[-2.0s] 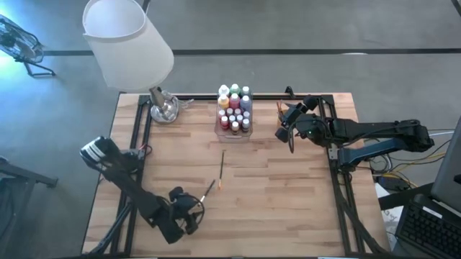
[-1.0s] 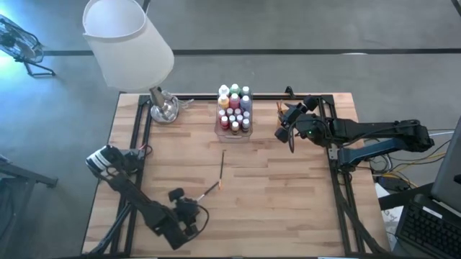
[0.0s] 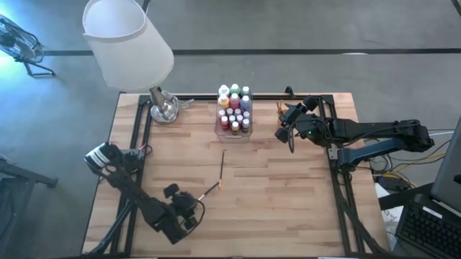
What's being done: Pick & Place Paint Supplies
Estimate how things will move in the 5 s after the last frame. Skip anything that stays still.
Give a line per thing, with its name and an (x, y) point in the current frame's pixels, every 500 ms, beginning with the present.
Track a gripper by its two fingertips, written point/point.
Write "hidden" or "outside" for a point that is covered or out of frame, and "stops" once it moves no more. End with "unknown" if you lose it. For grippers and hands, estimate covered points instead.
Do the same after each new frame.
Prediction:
dark paintbrush with silver ferrule: (207, 192) (206, 192) (205, 193) (207, 190) (224, 173) (238, 164) (250, 160) (254, 154) (253, 148) stops
robot's left gripper: (193, 198)/(197, 205) (196, 199)/(199, 205) (195, 202)/(196, 203) (194, 200)/(194, 201) (209, 185)/(209, 185) (227, 165)/(227, 165) (247, 169)/(247, 169) (248, 166)/(248, 166) (245, 159)/(245, 159) stops
robot's right gripper: (279, 111)/(284, 105) (279, 111)/(284, 105) (279, 111)/(284, 105) (277, 114)/(281, 107) (268, 141)/(269, 134) (268, 153)/(267, 151) (258, 157)/(257, 156) (260, 157)/(259, 155) (262, 162)/(261, 161) (255, 164)/(254, 163) (250, 160)/(248, 158)

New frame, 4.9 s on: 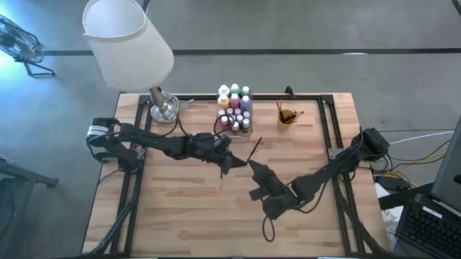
dark paintbrush with silver ferrule: (254, 150) (250, 148) (250, 151) (251, 152) hidden (238, 179) (238, 179) (238, 179) hidden hidden hidden
robot's left gripper: (245, 162)/(245, 162) (245, 164)/(245, 164) (245, 166)/(245, 166) (245, 167)/(245, 167) (244, 163)/(244, 168) (230, 154)/(232, 161) (220, 151)/(223, 158) (213, 146)/(216, 153) (206, 144)/(209, 151) stops
robot's right gripper: (251, 161)/(249, 160) (248, 157)/(247, 156) (246, 157)/(245, 156) (247, 154)/(247, 154) (248, 154)/(248, 154) (263, 161)/(263, 161) (246, 183)/(245, 181) (237, 189)/(235, 181) (228, 192)/(225, 183) (226, 191)/(224, 185) (226, 189)/(226, 187)

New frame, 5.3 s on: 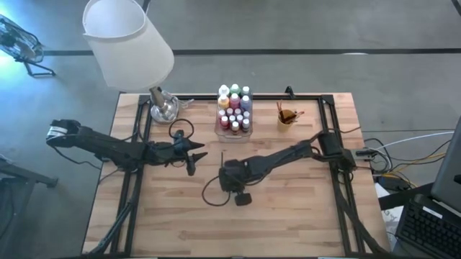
dark paintbrush with silver ferrule: hidden hidden (265, 141) (279, 115) (283, 107) (282, 109) (281, 112) (282, 115) (282, 116) (285, 116) (288, 116)
robot's right gripper: (229, 188)/(229, 188) (239, 174)/(239, 174) (258, 140)/(258, 140) (277, 106)/(277, 106) (282, 97)/(282, 97) (279, 100)/(279, 100) (277, 104)/(277, 104) (279, 107)/(279, 107) (273, 108)/(277, 105) (273, 106)/(279, 100) (283, 110)/(289, 102)

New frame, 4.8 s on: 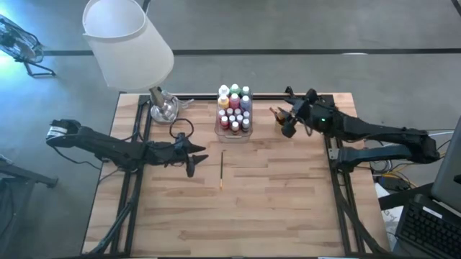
thin paintbrush with orange tip: (221, 170) (221, 170) (221, 170) (221, 170) (221, 170) (221, 170) (224, 171) (227, 173) (229, 174) stops
robot's left gripper: (205, 148)/(208, 154) (213, 170)/(214, 175) (219, 180)/(224, 186) (218, 182)/(224, 187) (217, 184)/(223, 189) (218, 185)/(225, 190) (217, 186)/(223, 191) (218, 188)/(220, 190) (217, 191)/(217, 191) (217, 192)/(217, 192) (222, 188)/(222, 188)
robot's right gripper: (278, 107)/(283, 100) (286, 113)/(292, 106) (283, 115)/(288, 108) (283, 117)/(289, 109) (284, 117)/(289, 110) (283, 118)/(289, 110) (284, 118)/(289, 110) (284, 119)/(289, 111) (284, 119)/(289, 112) (278, 150)/(278, 142) (273, 183)/(273, 174)

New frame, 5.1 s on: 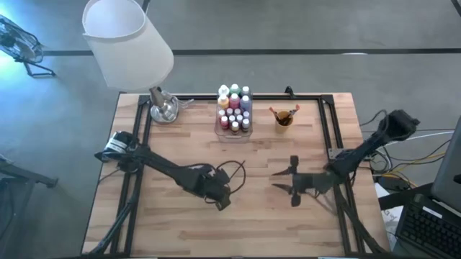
thin paintbrush with orange tip: (232, 176) (236, 178) (244, 183) (245, 182) (246, 181) (245, 181) (245, 182) (244, 182) (244, 183) (255, 172) (270, 148)
robot's left gripper: (223, 187)/(223, 187) (227, 188)/(227, 188) (234, 192)/(234, 192) (236, 193)/(236, 193) (236, 193)/(236, 193) (236, 194)/(236, 194) (236, 194)/(236, 194) (236, 195)/(236, 195) (236, 195)/(236, 195) (221, 168)/(224, 173) (206, 152)/(211, 157)
robot's right gripper: (272, 184)/(272, 175) (253, 190)/(254, 183) (244, 196)/(244, 190) (240, 191)/(240, 186) (241, 189)/(241, 187) (240, 188)/(240, 188) (239, 189)/(238, 188) (239, 190)/(238, 185) (239, 186)/(239, 186) (250, 171)/(250, 171) (267, 138)/(267, 138)

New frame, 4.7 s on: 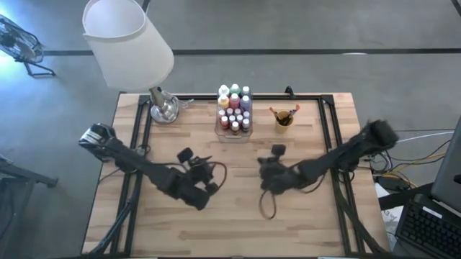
thin paintbrush with orange tip: (262, 165) (275, 137) (287, 109) (285, 110) (283, 112) (282, 114) stops
robot's left gripper: (212, 157)/(216, 162) (214, 156)/(217, 160) (220, 164)/(220, 168) stops
robot's right gripper: (257, 159)/(257, 159) (277, 121)/(277, 121) (286, 100)/(286, 100) (281, 99)/(282, 99) (281, 105)/(281, 105) (278, 108)/(278, 108) (276, 110)/(279, 108) (281, 110)/(285, 105) (285, 125)/(285, 124) (282, 144)/(282, 144) (286, 151)/(286, 151)

